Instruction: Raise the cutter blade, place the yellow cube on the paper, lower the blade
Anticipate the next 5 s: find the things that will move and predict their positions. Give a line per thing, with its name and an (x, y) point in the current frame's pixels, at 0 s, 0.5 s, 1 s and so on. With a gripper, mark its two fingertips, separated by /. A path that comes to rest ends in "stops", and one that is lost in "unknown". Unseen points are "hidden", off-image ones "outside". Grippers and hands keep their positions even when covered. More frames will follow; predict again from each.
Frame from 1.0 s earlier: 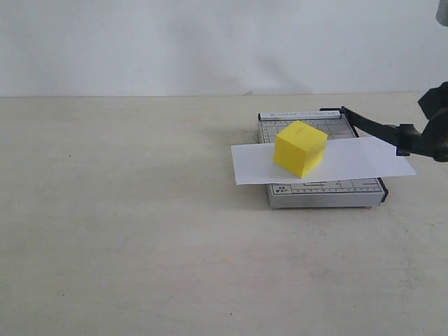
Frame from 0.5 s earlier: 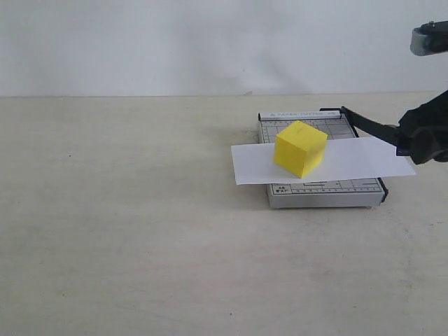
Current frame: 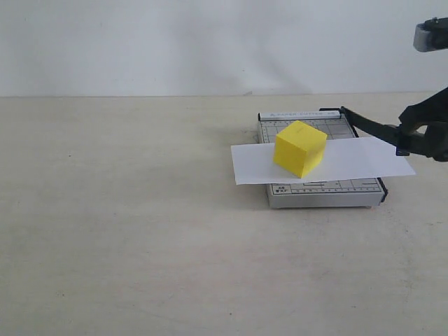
black cutter blade arm with handle: (400, 136) (395, 159) (391, 176) (391, 182) stops
robot's right gripper: (447, 136)/outside (437, 182)/outside (432, 207)/outside (427, 218)/(442, 218) (426, 216)/(442, 216) (426, 216)/(442, 216) (412, 213)/outside (407, 173)/(447, 164) outside outside outside

